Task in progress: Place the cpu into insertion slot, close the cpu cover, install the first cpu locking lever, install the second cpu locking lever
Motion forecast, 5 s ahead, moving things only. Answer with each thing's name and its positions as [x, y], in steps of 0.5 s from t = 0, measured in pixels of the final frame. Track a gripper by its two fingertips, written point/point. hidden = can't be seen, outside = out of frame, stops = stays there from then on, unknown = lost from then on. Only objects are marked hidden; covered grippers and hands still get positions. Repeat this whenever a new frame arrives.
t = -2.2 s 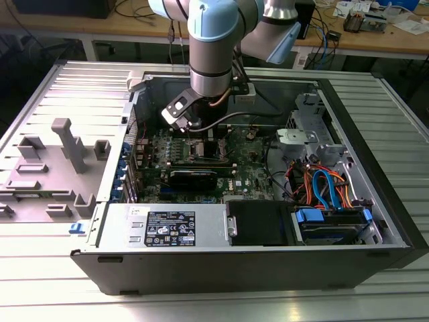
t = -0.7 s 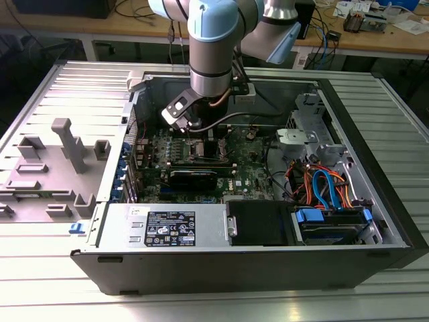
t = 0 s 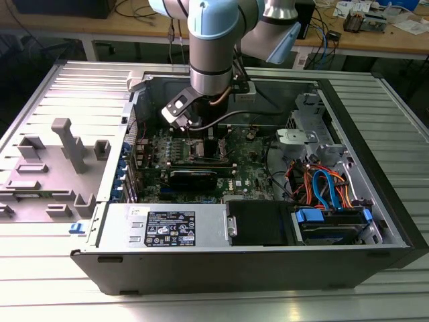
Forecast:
gripper: [208, 157]/[207, 141] [208, 156]/[207, 140] [208, 152]/[208, 143] [208, 148]/[208, 147] stops

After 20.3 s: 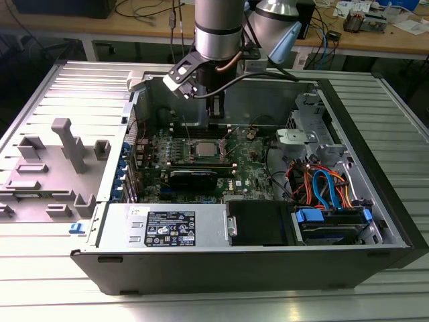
gripper: [212, 129]/[212, 129] [212, 128]/[212, 128] [214, 128]/[214, 128] [215, 128]/[215, 128] [216, 128]/[216, 128] [218, 128]/[218, 128] [222, 129]/[222, 128] [224, 129]/[224, 128] stops

